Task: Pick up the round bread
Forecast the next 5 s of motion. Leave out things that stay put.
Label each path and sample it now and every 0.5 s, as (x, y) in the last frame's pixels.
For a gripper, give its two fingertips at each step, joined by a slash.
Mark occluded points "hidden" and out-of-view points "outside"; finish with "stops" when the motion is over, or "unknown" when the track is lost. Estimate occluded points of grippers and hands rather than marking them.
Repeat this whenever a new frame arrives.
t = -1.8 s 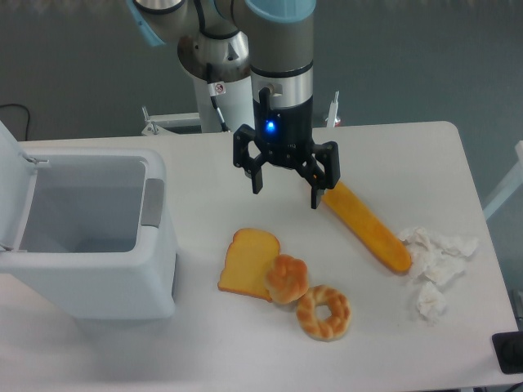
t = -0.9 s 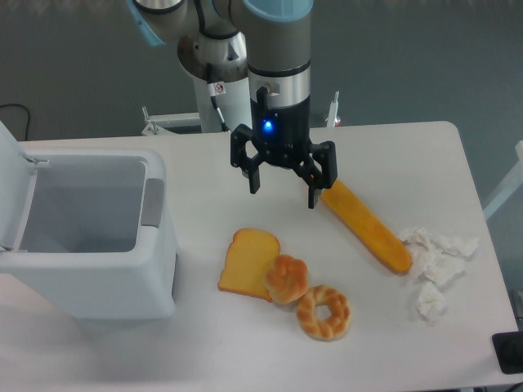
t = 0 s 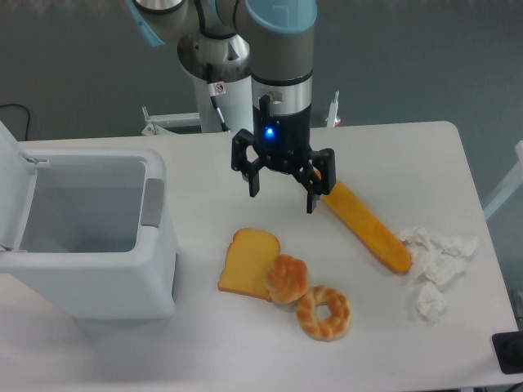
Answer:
gripper: (308, 209)/(255, 195) (311, 213)/(258, 195) (307, 218)/(256, 199) (310, 226)/(261, 206) (313, 215)/(267, 197) (324, 225)/(277, 208) (332, 248)/(287, 230) (329, 276)/(287, 253) (323, 281)/(283, 257) (317, 287)/(281, 259) (312, 297)/(283, 263)

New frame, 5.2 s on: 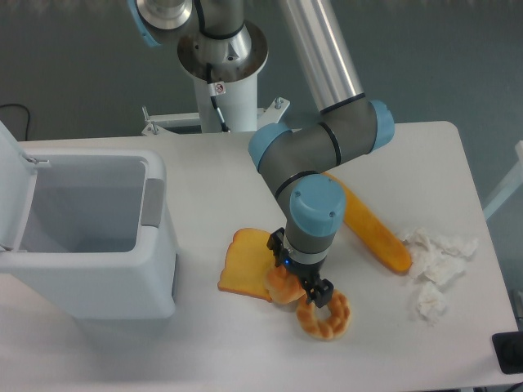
round knotted bread roll: (287, 279) (287, 279) (287, 279) (287, 280) (287, 281) (286, 285) (286, 290) (286, 291) (287, 295) (288, 292) (272, 244)
ring-shaped twisted bread: (324, 312) (324, 312) (324, 312) (324, 313) (324, 313) (327, 315) (330, 318) stops
gripper: (309, 299)/(281, 264) (304, 300)/(279, 264) (304, 302)/(279, 266) (307, 310)/(282, 274) (304, 310)/(280, 273) (300, 307)/(282, 280) (299, 308)/(284, 284) (298, 307)/(286, 289) (292, 299)/(292, 299) (295, 294)/(295, 294) (279, 247)/(279, 247)

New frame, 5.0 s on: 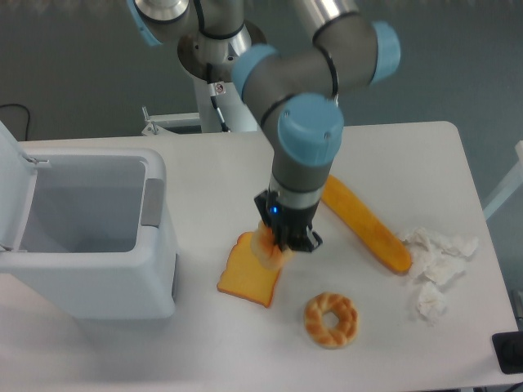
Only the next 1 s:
round knotted bread roll: (272, 244) (303, 188) (316, 177)
gripper: (279, 247)/(279, 247) (309, 189)/(309, 189) (326, 177)/(326, 177)

